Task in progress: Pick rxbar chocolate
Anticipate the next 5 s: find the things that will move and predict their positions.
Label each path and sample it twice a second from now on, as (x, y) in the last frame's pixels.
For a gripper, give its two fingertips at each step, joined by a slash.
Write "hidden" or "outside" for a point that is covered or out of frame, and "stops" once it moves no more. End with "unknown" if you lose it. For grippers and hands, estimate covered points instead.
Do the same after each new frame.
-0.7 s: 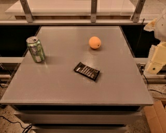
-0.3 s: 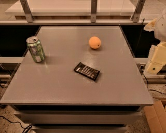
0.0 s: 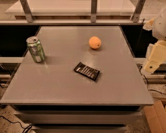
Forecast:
robot gripper: (144, 73)/(144, 28) (126, 69)/(130, 29) (110, 67)/(118, 33) (98, 73)/(107, 41) (92, 77)/(101, 47) (87, 80)/(96, 52) (84, 83)/(93, 56) (81, 84)/(91, 59) (81, 85)/(90, 60) (81, 85)/(90, 60) (82, 82)/(90, 62)

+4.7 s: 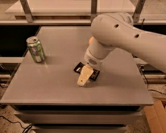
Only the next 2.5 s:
black rxbar chocolate bar: (87, 71) (88, 72) (88, 72) (89, 71) (91, 67) (92, 63)
robot gripper: (81, 84)/(90, 60) (83, 82)/(90, 63) (85, 79)/(90, 67) (87, 76)/(90, 68) (89, 71)/(92, 63) (90, 68)/(93, 60)

